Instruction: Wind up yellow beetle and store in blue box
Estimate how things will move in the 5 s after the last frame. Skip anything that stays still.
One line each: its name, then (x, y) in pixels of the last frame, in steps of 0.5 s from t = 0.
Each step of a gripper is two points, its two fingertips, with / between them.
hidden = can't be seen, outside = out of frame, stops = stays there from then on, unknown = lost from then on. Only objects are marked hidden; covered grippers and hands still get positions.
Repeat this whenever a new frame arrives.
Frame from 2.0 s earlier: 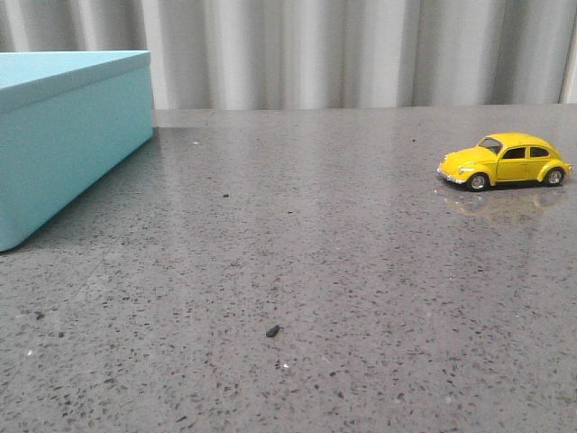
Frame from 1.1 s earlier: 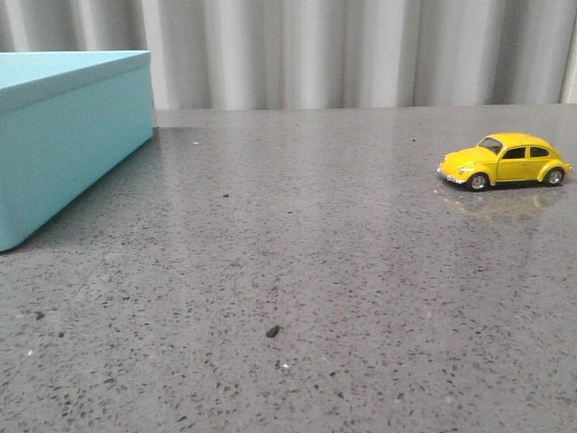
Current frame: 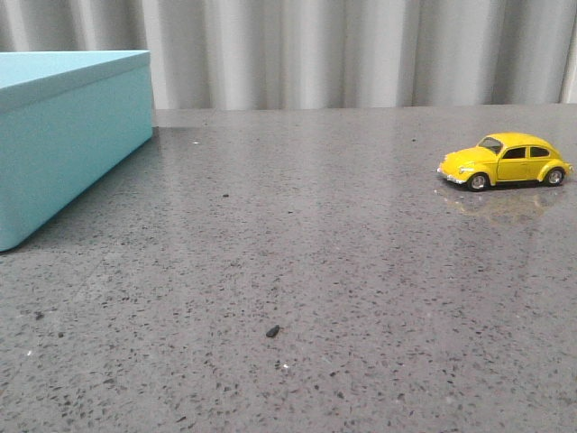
robot's right gripper: outside outside outside outside outside outside outside outside (542, 91)/(542, 91) (518, 126)/(518, 126) (512, 156)/(512, 156)

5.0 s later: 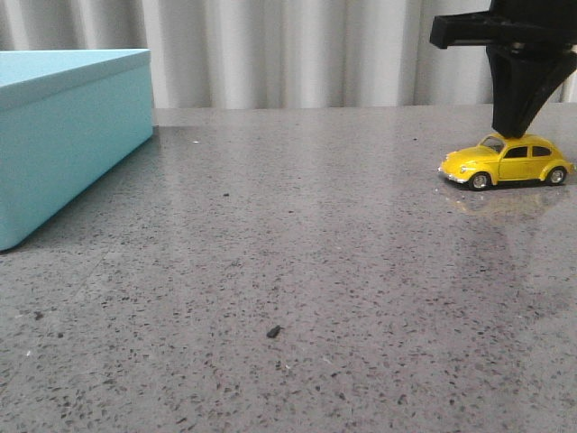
yellow toy beetle car: (505, 162) (502, 163) (504, 163) (539, 160) (568, 159) (514, 161) (334, 170) (151, 180) stops
robot's left gripper: outside outside outside outside outside outside outside outside outside outside (118, 12)/(139, 44)
robot's right gripper: (512, 156)/(512, 156) (515, 157)/(515, 157) (517, 159)/(517, 159) (545, 160)/(545, 160) outside outside outside outside outside outside outside

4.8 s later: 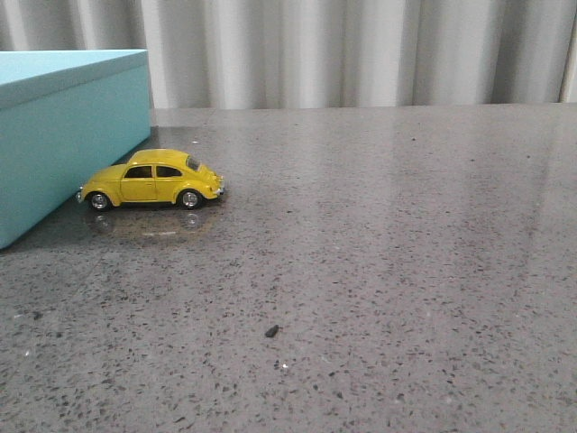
yellow toy beetle car: (151, 180) (151, 180) (151, 180) (151, 180) (151, 180) (145, 178) (145, 170) (154, 145) (182, 50) hidden hidden
robot's left gripper: outside/(115, 6) (164, 71)/(173, 104) (171, 157)/(173, 194) (181, 186)/(182, 223) (183, 202)/(184, 240) (173, 208)/(172, 237) (173, 209)/(172, 234) (181, 176)/(180, 198) (216, 74)/(220, 92) outside outside

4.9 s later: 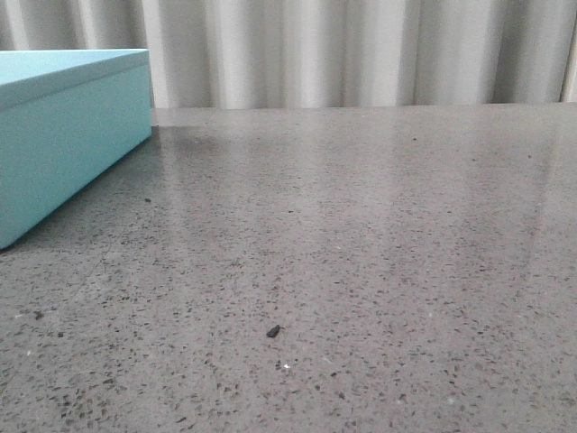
robot's left gripper: outside (5, 27)/(26, 32) (26, 153)/(45, 158) (38, 166)/(64, 171) (36, 136)/(62, 139) (18, 2)/(18, 2) outside outside outside outside outside

